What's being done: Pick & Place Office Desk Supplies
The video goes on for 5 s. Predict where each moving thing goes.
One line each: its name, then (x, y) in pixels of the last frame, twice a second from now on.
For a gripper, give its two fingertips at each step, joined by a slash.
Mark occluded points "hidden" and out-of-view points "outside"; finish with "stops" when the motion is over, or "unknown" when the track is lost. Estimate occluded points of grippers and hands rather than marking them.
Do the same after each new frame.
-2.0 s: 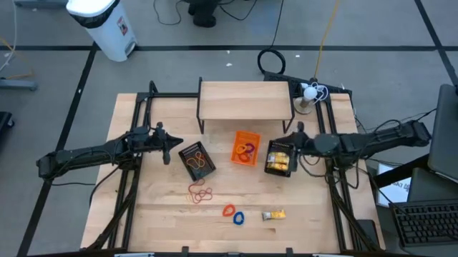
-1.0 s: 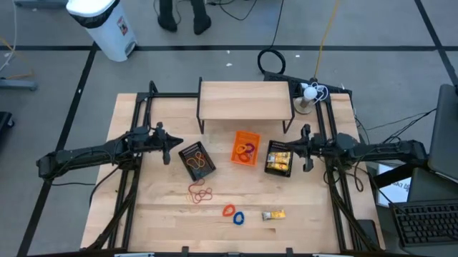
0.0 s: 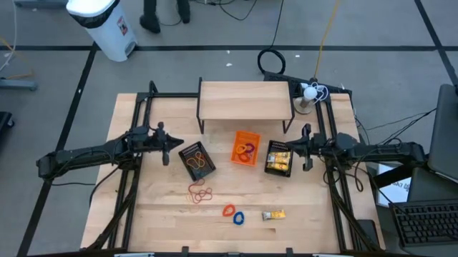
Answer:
red rubber band: (204, 194) (204, 194) (204, 194) hidden hidden hidden hidden (209, 192) (182, 161) (172, 151) (173, 148)
robot's left gripper: (184, 141)/(184, 142) (185, 148)/(185, 148) (184, 179)/(184, 180) (199, 192)/(198, 200) (210, 191)/(208, 198) (209, 189)/(207, 196) (210, 193)/(210, 193) (207, 190)/(206, 191) (178, 158)/(178, 158) (171, 146)/(171, 146) (175, 147)/(175, 147)

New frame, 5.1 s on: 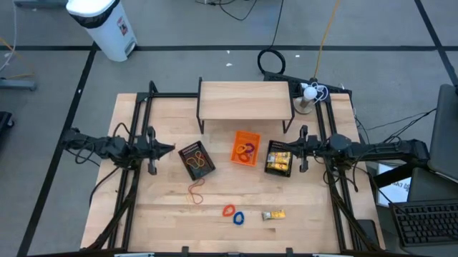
red rubber band: (173, 148) (183, 150) (194, 152) (199, 156) (201, 160) stops
robot's left gripper: (175, 147)/(175, 147) (177, 145)/(177, 145) (197, 153)/(197, 153) (198, 156)/(198, 156) (198, 155)/(199, 161) (199, 150)/(199, 161) (183, 141)/(183, 150) (179, 146)/(179, 146) (180, 149)/(180, 149) (181, 152)/(181, 152) (213, 181)/(213, 181)

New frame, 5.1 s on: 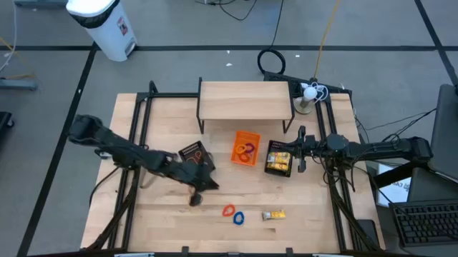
orange hair tie: (228, 211) (228, 211) (228, 206) (226, 195) (224, 184) (206, 170) (196, 157) (220, 152) (243, 146) (243, 148) (243, 151)
robot's left gripper: (219, 186)/(219, 188) (226, 198)/(226, 207) (230, 198)/(232, 208) (228, 202)/(228, 203) (222, 181)/(222, 181) (191, 162)/(191, 162) (191, 154)/(191, 154) (228, 144)/(228, 144) (242, 146)/(242, 146) (242, 149)/(244, 154) (235, 142)/(237, 153)
robot's right gripper: (280, 148)/(280, 148) (280, 148)/(280, 148) (280, 150)/(280, 150) (280, 152)/(280, 151) (280, 153)/(280, 153) (281, 153)/(281, 153) (281, 153)/(281, 153) (281, 153)/(281, 153) (280, 153)/(280, 153) (280, 154)/(280, 154) (281, 159)/(281, 159)

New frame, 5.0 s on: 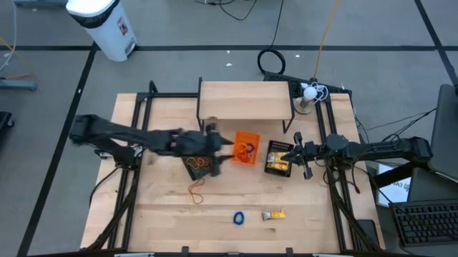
robot's left gripper: (235, 142)/(237, 153) (190, 130)/(190, 130) (189, 136)/(189, 136) (180, 139)/(180, 139) (182, 145)/(182, 145) (182, 147)/(182, 147) (182, 146)/(182, 147) stops
robot's right gripper: (281, 159)/(281, 159) (282, 158)/(282, 158) (281, 159)/(281, 159) (281, 159)/(281, 159) (281, 159)/(281, 159) (283, 159)/(283, 159) (278, 172)/(278, 172) (274, 210)/(273, 204) (274, 220)/(271, 208) (277, 218)/(275, 207) (276, 216)/(275, 209)

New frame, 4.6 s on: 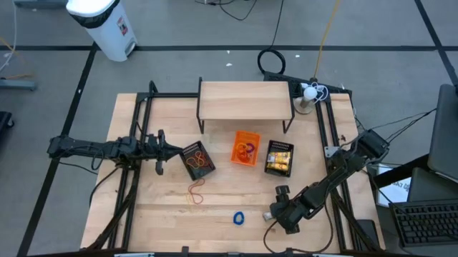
yellow glue tube: (274, 215) (273, 213) (264, 219) (283, 193) (301, 168) (299, 168) (295, 163) (285, 161) (277, 160) stops
robot's right gripper: (277, 218)/(275, 208) (275, 216)/(274, 211) (266, 223)/(263, 217) (282, 195)/(278, 188) (296, 171)/(294, 167) (295, 171)/(293, 167) (289, 167)/(288, 163) (272, 164)/(273, 161) (277, 164)/(278, 161) (278, 166)/(280, 158) (275, 162)/(276, 153)

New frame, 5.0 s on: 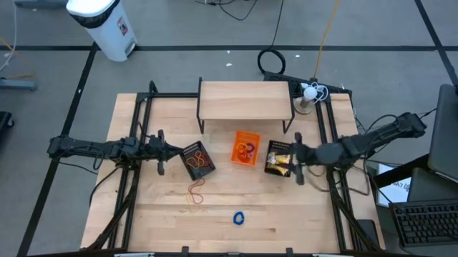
yellow rubber band: (192, 203) (192, 203) (192, 203) (192, 203) hidden hidden hidden hidden hidden (179, 173) (167, 145)
robot's left gripper: (183, 150)/(183, 151) (183, 149)/(183, 150) (183, 150)/(183, 151) (183, 150)/(183, 151) (185, 162)/(185, 162) (188, 203)/(187, 206) (192, 204)/(189, 213) (193, 207)/(191, 212) (191, 213)/(191, 213) (179, 169)/(179, 169) (166, 143)/(166, 143)
robot's right gripper: (275, 162)/(276, 153) (295, 150)/(295, 148) (295, 154)/(295, 154) (293, 156)/(293, 156) stops

